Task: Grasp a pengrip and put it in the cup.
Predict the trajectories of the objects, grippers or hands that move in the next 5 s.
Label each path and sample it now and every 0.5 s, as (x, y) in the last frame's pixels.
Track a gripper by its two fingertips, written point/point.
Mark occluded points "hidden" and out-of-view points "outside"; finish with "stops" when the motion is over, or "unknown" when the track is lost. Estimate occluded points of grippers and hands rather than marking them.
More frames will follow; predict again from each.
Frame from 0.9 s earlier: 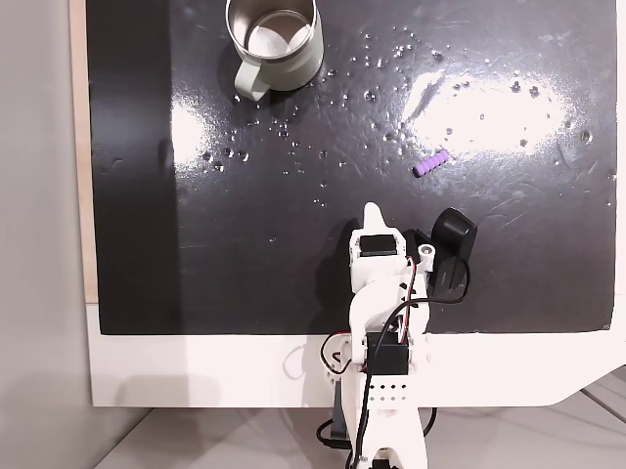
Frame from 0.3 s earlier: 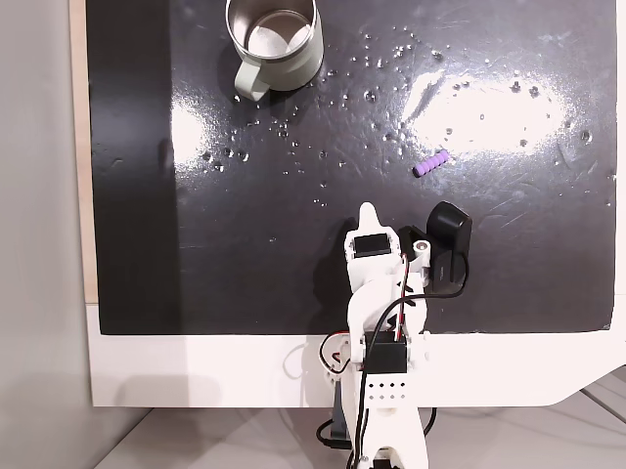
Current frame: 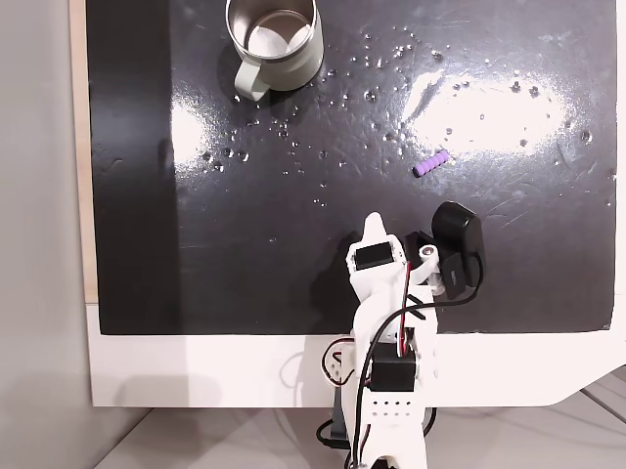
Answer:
gripper: (383, 225)/(383, 225) (445, 251)/(445, 250) (471, 244)/(470, 244) (475, 215)/(474, 214) (466, 177)/(465, 175) (450, 167)/(438, 132) (436, 183)/(424, 150) (432, 183)/(424, 163) (446, 182)/(443, 174) (443, 184)/(443, 183) (413, 140)/(413, 139)

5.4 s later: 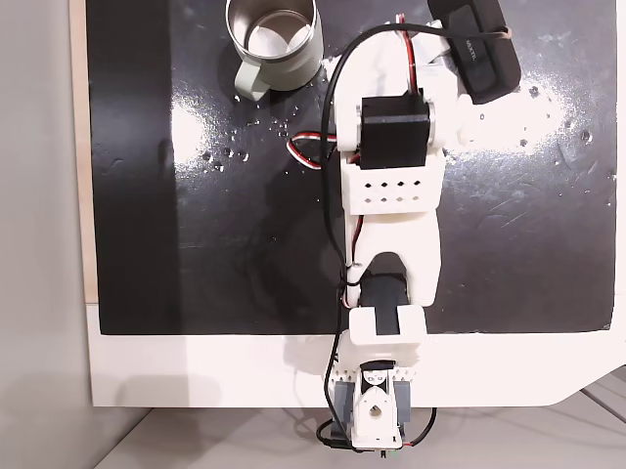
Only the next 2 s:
gripper: (374, 82)/(373, 81) (357, 25)/(356, 24) (279, 8)/(278, 7) (251, 20)/(251, 19) (247, 12)/outside

